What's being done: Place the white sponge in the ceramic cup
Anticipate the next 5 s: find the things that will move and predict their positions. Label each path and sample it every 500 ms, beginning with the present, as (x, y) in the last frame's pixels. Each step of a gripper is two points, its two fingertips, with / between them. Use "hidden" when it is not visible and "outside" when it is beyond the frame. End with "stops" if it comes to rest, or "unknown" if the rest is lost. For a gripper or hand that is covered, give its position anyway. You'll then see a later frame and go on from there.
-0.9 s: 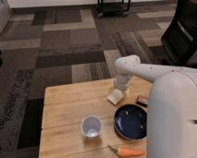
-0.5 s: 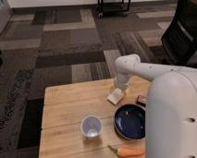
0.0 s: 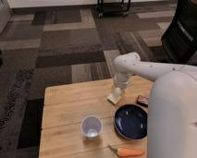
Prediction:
white sponge: (115, 96) (115, 94) (110, 96) (105, 96) (104, 96) (99, 97) (97, 100) (98, 101) (97, 106) (96, 109) (96, 109)
robot's right gripper: (118, 92)/(119, 93) (117, 90)/(119, 90) (111, 90)/(112, 90) (105, 89)/(106, 89) (105, 89)/(106, 89) (98, 89)/(99, 89) (99, 92)/(100, 92) (96, 93)/(98, 93) (95, 98)/(96, 97) (94, 99)/(95, 99) (94, 99)/(95, 99)

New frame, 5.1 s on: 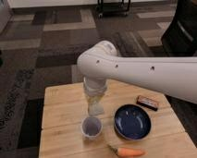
white sponge: (96, 109) (96, 109) (94, 111) (93, 118) (92, 121) (92, 122) (92, 123) (91, 125) stops
robot's right gripper: (94, 99)/(95, 99) (94, 99)/(95, 99) (92, 102)/(93, 102) (90, 109)/(92, 108) (88, 110)/(90, 109) (89, 113)/(90, 112) (88, 112)/(90, 111) (87, 116)/(88, 115) (83, 120)/(91, 114) (77, 125)/(98, 109) (77, 125)/(98, 109)

